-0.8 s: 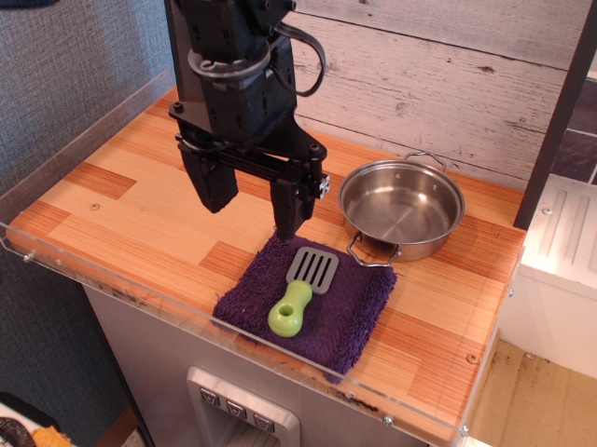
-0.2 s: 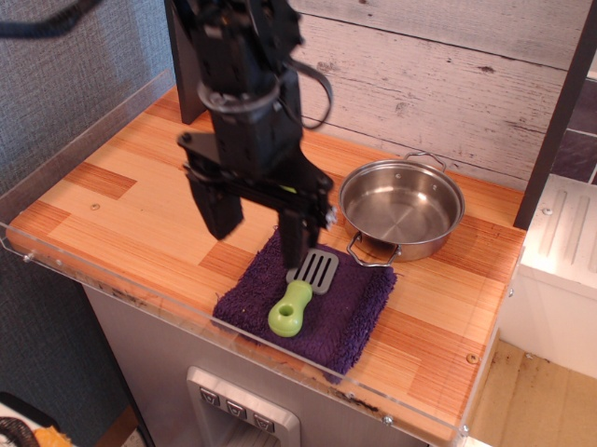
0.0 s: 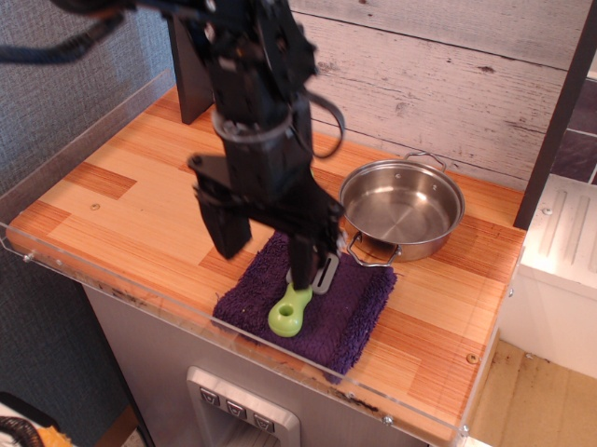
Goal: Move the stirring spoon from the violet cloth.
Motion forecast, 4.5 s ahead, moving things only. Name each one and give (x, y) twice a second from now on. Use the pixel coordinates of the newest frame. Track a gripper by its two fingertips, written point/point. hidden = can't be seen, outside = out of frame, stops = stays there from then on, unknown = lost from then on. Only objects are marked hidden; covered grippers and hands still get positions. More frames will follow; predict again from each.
gray spatula with green handle: (302, 290) (302, 288) (304, 279) (305, 270) (306, 262) (250, 202) (227, 160) (233, 137) (237, 145) (239, 149)
black robot gripper: (229, 255)/(300, 287) (240, 291)/(308, 322) (253, 288)/(308, 313) (266, 284)/(308, 303) (279, 281)/(308, 293) (220, 215)/(248, 227) (198, 170)/(224, 180) (206, 145)/(232, 156) (210, 151)/(247, 165) (207, 160)/(254, 181)

